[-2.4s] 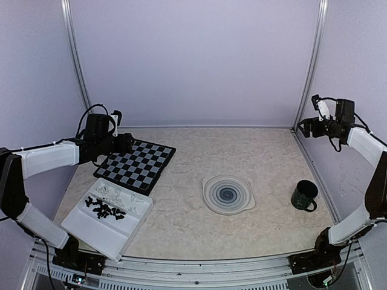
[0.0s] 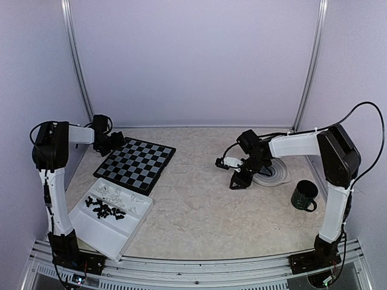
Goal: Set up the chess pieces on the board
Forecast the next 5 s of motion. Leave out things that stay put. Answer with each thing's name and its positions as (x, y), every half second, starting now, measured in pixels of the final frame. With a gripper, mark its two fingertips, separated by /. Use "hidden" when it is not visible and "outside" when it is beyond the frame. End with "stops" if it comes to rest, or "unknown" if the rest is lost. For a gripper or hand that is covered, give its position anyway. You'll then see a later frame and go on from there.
black and grey chessboard: (135, 165) (153, 168) (186, 177) (190, 184) (195, 191) (204, 211) (207, 216) stops
robot's left gripper: (111, 150)/(125, 142) (133, 150)/(148, 144) (168, 156)/(182, 153) (179, 160)/(192, 160) (182, 163)/(194, 163) (195, 178)/(206, 179) (198, 179)/(211, 181) (173, 196)/(173, 196) (168, 213)/(168, 213) (157, 216)/(157, 216) (160, 209)/(160, 209)
robot's right gripper: (231, 188)/(234, 180) (229, 182)/(232, 173) (232, 180)/(235, 171) (235, 159)/(239, 154) (233, 180)/(236, 173) (241, 196)/(243, 188) (248, 206)/(249, 198) (244, 195)/(246, 185) (244, 186)/(247, 177) stops

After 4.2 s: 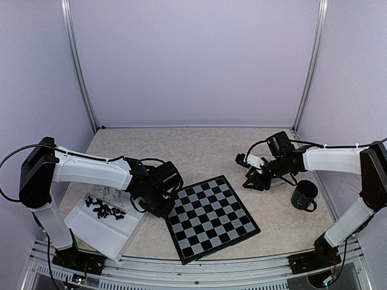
black chess piece: (95, 203) (95, 203) (95, 203) (95, 203) (95, 203) (95, 203) (95, 203) (95, 203) (95, 203) (95, 203) (121, 190)
robot's left gripper: (164, 213)/(164, 213) (158, 217)/(158, 217) (159, 201)/(161, 202) (99, 187)/(111, 184) (87, 197)/(93, 194) (91, 205)/(98, 202) (94, 205)/(101, 203) (96, 200)/(104, 199) (97, 201)/(103, 201) (99, 203)/(102, 202) (100, 196)/(102, 196)

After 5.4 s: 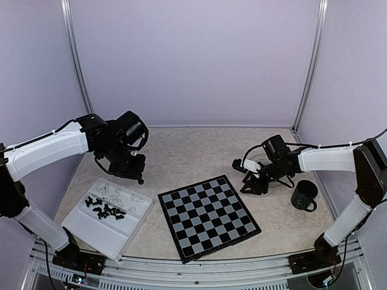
white tray of chess pieces: (108, 217) (108, 217) (108, 217) (108, 217) (108, 217) (108, 217) (108, 217) (108, 217) (108, 217) (112, 215) (115, 210)
black chess piece: (140, 181) (171, 202) (191, 223) (206, 240) stops
black chess pawn: (88, 203) (88, 203) (88, 203) (88, 203) hidden hidden (88, 203) (88, 203) (88, 203) (93, 199) (98, 193)
black chess pawn: (91, 199) (91, 199) (91, 199) (91, 199) hidden hidden (91, 199) (91, 199) (91, 199) (96, 195) (101, 190)
robot's left gripper: (139, 178)/(141, 178) (196, 218)/(198, 219) (207, 233)/(209, 235) (206, 238)/(208, 240) (206, 239)/(209, 242) (205, 235)/(212, 244) (136, 187)/(148, 189) (96, 203)/(108, 201) (107, 208)/(118, 206) (118, 204)/(128, 203) (123, 200)/(133, 200)

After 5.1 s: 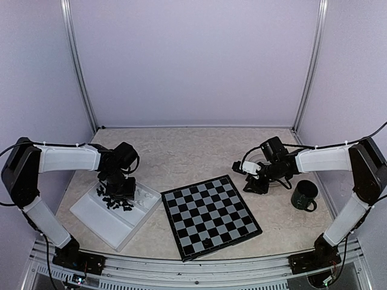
white tray of chess pieces: (115, 210) (119, 198) stops
black chess pawn: (99, 192) (106, 179) (106, 179) (106, 179) (106, 179) (106, 178) hidden hidden hidden (186, 240) hidden
black chess pawn: (102, 189) hidden (110, 176) (110, 176) (110, 176) (109, 175) (109, 175) (109, 175) hidden hidden hidden
robot's left gripper: (123, 199)/(133, 198) (124, 186)/(134, 185) (102, 173)/(109, 171) (103, 173)/(108, 172) (104, 177)/(108, 176) (105, 176)/(108, 176) (108, 170)/(110, 170) (177, 185)/(179, 185) (193, 222)/(194, 223) (188, 239)/(189, 240) (185, 239)/(187, 241)

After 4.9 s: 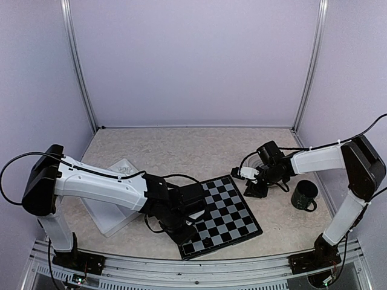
robot's left gripper: (186, 239)/(187, 241) (183, 238)/(188, 243) (169, 198)/(179, 205) (99, 176)/(106, 175) (105, 173)/(111, 172) (110, 176)/(115, 176) (110, 175)/(116, 174) (112, 174)/(116, 173) stops

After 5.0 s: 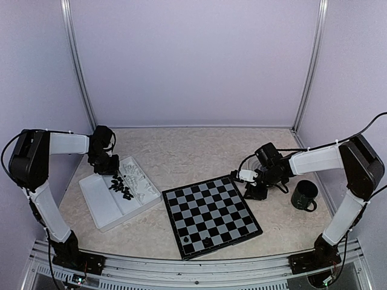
robot's left gripper: (113, 173)/(116, 173) (114, 173)/(116, 173) (143, 157)/(144, 157) (197, 219)/(198, 220) (198, 234)/(199, 235) (195, 236)/(196, 237) (193, 235)/(195, 238) (182, 196)/(190, 202) (102, 172)/(109, 171) (107, 176)/(115, 175) (109, 169)/(115, 169)

